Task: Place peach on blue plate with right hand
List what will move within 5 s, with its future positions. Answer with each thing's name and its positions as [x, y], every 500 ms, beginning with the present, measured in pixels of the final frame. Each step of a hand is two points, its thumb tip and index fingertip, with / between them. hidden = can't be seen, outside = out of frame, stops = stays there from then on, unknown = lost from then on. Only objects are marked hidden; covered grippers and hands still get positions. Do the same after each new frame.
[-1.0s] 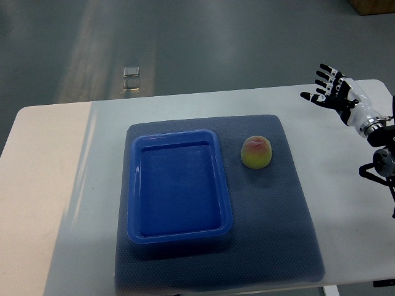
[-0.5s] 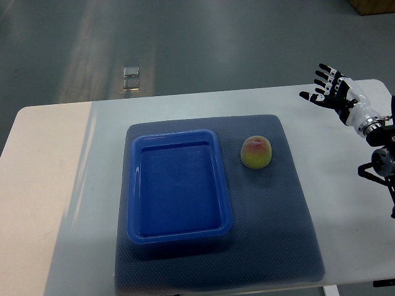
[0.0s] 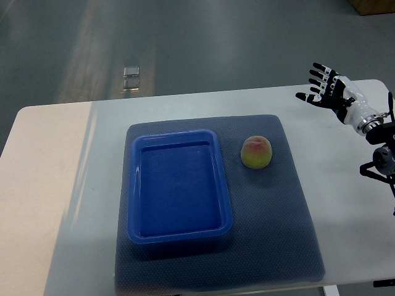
yellow-red peach: [256, 152] [256, 152] [256, 152] [256, 152] [256, 152] [256, 152] [255, 150] [237, 148] [193, 148] [172, 162] [174, 173]
right robot hand: [296, 95]/[310, 80] [288, 117]/[284, 85] [280, 140]/[257, 96] [278, 158]/[246, 121] [273, 164]/[241, 130] [272, 169]/[240, 138] [266, 165]/[237, 140] [247, 163]/[219, 140] [205, 164]/[174, 140] [185, 177]/[153, 156] [186, 187]/[149, 164]

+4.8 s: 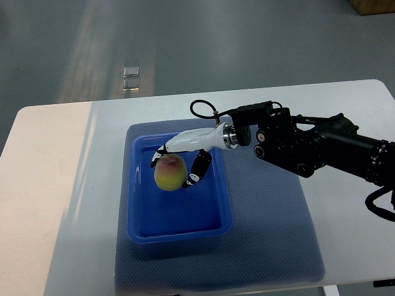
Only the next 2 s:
yellow-red peach: [170, 172] [178, 175] stops
right robot hand: [183, 187]/[151, 166] [189, 187]/[147, 160] [216, 146]/[196, 122] [243, 104]/[245, 85] [259, 80]/[274, 62]

